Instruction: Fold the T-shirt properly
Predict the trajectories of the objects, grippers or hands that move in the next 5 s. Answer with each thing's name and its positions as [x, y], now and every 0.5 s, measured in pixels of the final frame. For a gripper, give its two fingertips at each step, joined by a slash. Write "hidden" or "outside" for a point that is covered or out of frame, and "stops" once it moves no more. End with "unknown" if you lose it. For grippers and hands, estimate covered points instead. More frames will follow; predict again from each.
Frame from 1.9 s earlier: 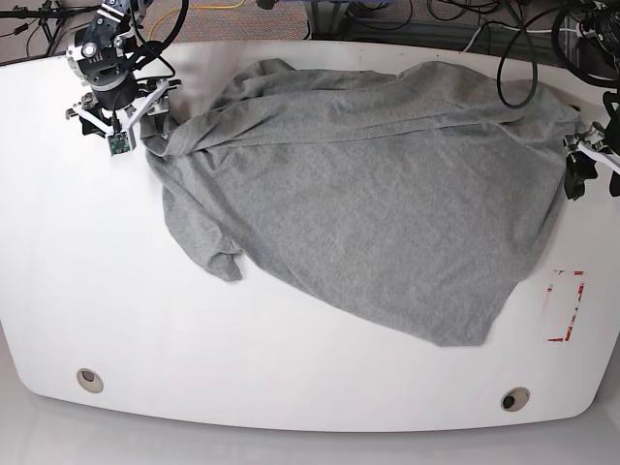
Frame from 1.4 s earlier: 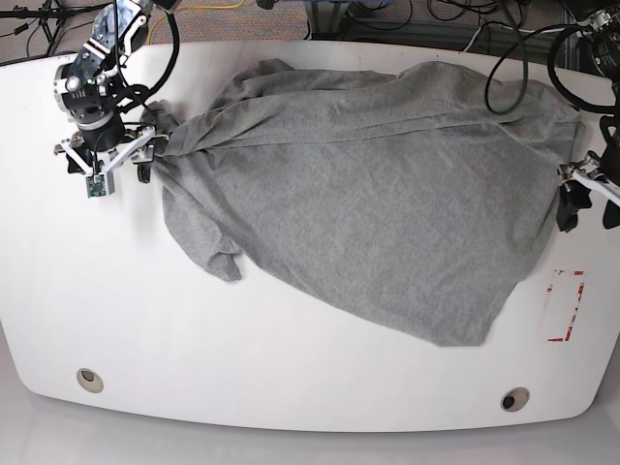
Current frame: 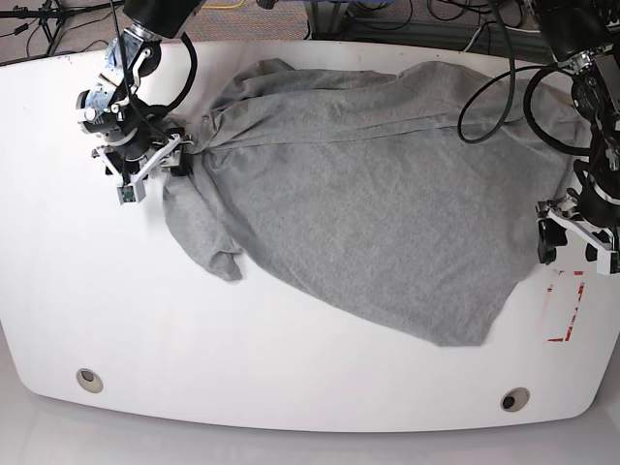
grey T-shirt: [375, 186] [375, 186] [375, 186] [375, 186] [375, 186] [375, 186] [375, 186] [374, 186] [372, 186] [372, 199] [356, 244]
robot's left gripper: [588, 267]/[548, 269] [592, 277]/[553, 283] [589, 281]/[555, 292] [551, 303]/[520, 315] [530, 295]/[498, 305] [520, 298]/[487, 307] [487, 303]/[468, 308] [481, 302]/[479, 302] [514, 309]/[512, 309] [536, 322]/[534, 322] [529, 362]/[526, 361]
robot's right gripper: [180, 173]/[149, 175] [193, 179]/[175, 182] [187, 181]/[186, 181] [187, 181]/[186, 181] [187, 181]/[186, 181] [187, 183]/[186, 183] [187, 183]/[186, 184] [177, 183]/[175, 184] [142, 203]/[140, 203] [124, 228]/[122, 228] [94, 284]/[92, 285]

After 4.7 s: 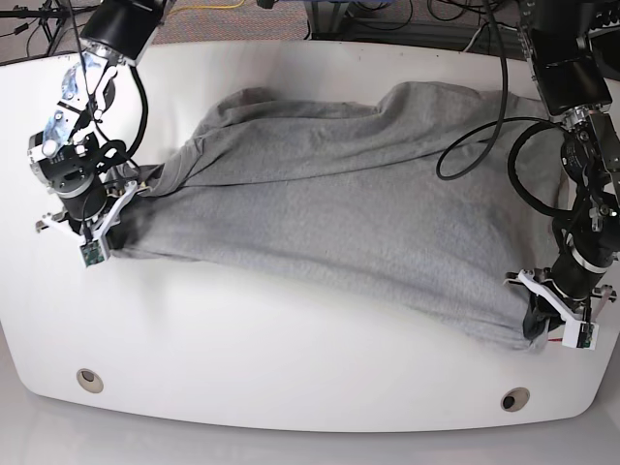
grey T-shirt: [372, 203] [345, 271] [318, 339] [305, 412] [315, 450] [305, 417] [293, 340] [274, 260] [299, 225] [313, 199] [316, 184]
robot's left gripper: [535, 344]/[533, 344] [519, 388]/[517, 387] outside outside outside outside [544, 433]/[542, 432] [537, 296]/[536, 296] [539, 198]/[538, 198] [553, 150]/[552, 150] [550, 145]/[549, 145]
robot's right gripper: [110, 251]/[108, 251] [90, 308]/[88, 309] [43, 394]/[42, 395] outside outside outside outside [29, 254]/[28, 254] [70, 180]/[68, 180] [92, 137]/[90, 138] [113, 111]/[112, 112]

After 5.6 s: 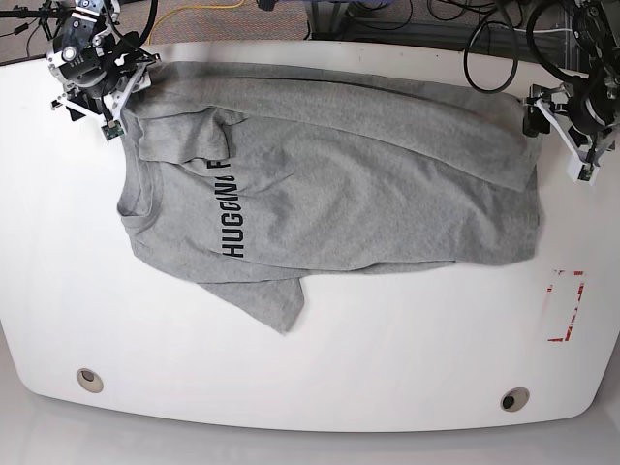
robot's left gripper: [569, 155]/[531, 145] [611, 187]/[572, 179] [590, 183]/[551, 176] [582, 182]/[543, 173] [573, 189]/[533, 179] [573, 190]/[533, 180] [561, 189]/[521, 177] [549, 196]/[510, 183] [548, 208]/[509, 195] stops
robot's right gripper: [136, 101]/[104, 113] [112, 127]/[79, 136] [115, 120]/[82, 130] [110, 112]/[77, 122] [107, 150]/[73, 158] [116, 148]/[82, 158] [116, 113]/[84, 123] [131, 121]/[99, 132] [135, 145]/[102, 155] [155, 136]/[123, 148] [159, 156]/[126, 168]

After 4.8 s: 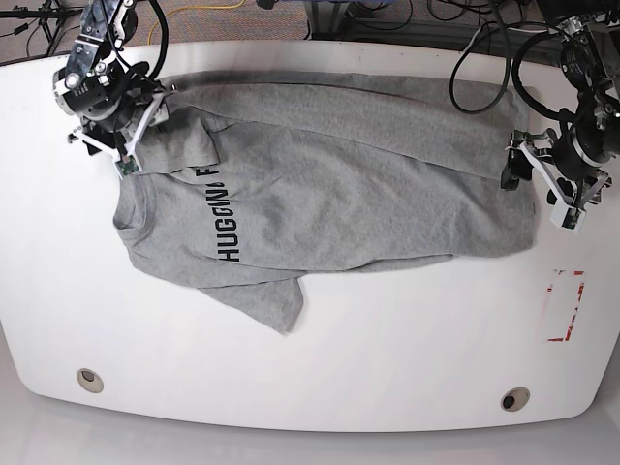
robot's left gripper: [546, 209]/[506, 196] [546, 209]/[506, 197] [544, 196]/[505, 185] [537, 159]/[499, 148] [536, 140]/[502, 134] [551, 137]/[517, 130] [553, 136]/[517, 121] [559, 180]/[521, 162] [582, 209]/[543, 193] [587, 221]/[547, 206] [588, 211]/[548, 197]
robot's right gripper: [160, 135]/[127, 147] [139, 144]/[113, 153] [114, 120]/[106, 123] [125, 116]/[117, 118] [124, 116]/[116, 118] [117, 117]/[109, 118] [107, 121]/[98, 123] [141, 144]/[108, 158] [143, 199]/[100, 212] [157, 262]/[119, 269] [164, 282]/[130, 284]

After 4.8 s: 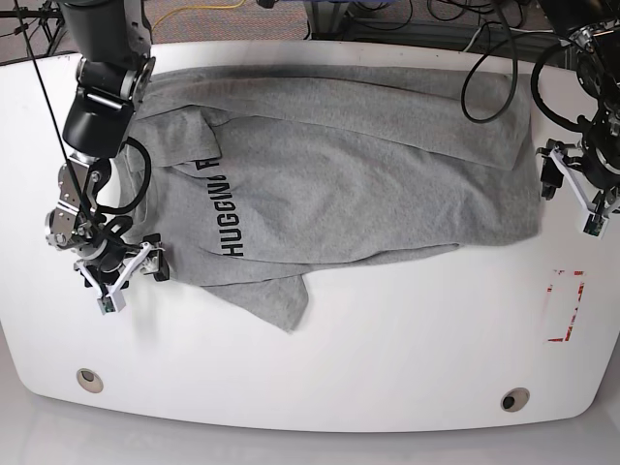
grey T-shirt: [316, 174] [317, 174] [318, 174] [318, 173] [318, 173] [318, 173] [317, 172] [317, 174] [309, 203] [295, 248] [341, 335]
robot's left gripper: [587, 218]/[547, 203] [586, 211]/[546, 197] [587, 233]/[547, 224] [574, 244]/[541, 255] [549, 234]/[509, 245] [527, 234]/[502, 240] [508, 236]/[507, 236] [528, 242]/[526, 242] [550, 285]/[548, 285] [566, 334]/[565, 334] [605, 428]/[604, 428]
robot's right gripper: [163, 282]/[128, 286] [175, 266]/[142, 268] [178, 260]/[158, 263] [169, 260]/[166, 260] [169, 258]/[166, 258] [167, 254]/[164, 254] [168, 254]/[165, 254] [154, 254]/[151, 255] [141, 267]/[137, 268] [105, 314]/[102, 315] [78, 400]/[74, 402]

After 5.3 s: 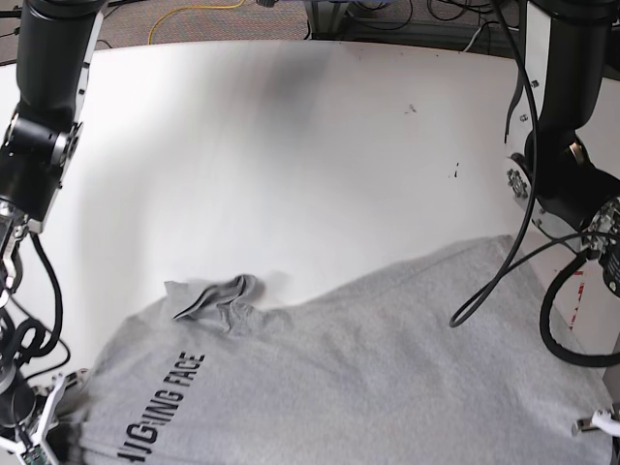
grey T-shirt: [345, 387] [315, 441] [295, 446] [259, 411] [204, 363] [121, 298] [118, 294] [123, 286] [127, 286] [126, 273] [152, 268]
robot's left gripper: outside outside outside outside outside [598, 399]/[597, 399] [591, 338]/[590, 338] [502, 313]/[501, 312] [486, 316]/[485, 316] [584, 303]/[583, 303] outside
robot's right gripper: [51, 459]/[47, 461] outside outside outside outside [29, 402]/[25, 403] [34, 389]/[30, 391] [45, 346]/[41, 348] [49, 342]/[45, 344] [154, 351]/[150, 354] [252, 326]/[248, 329]

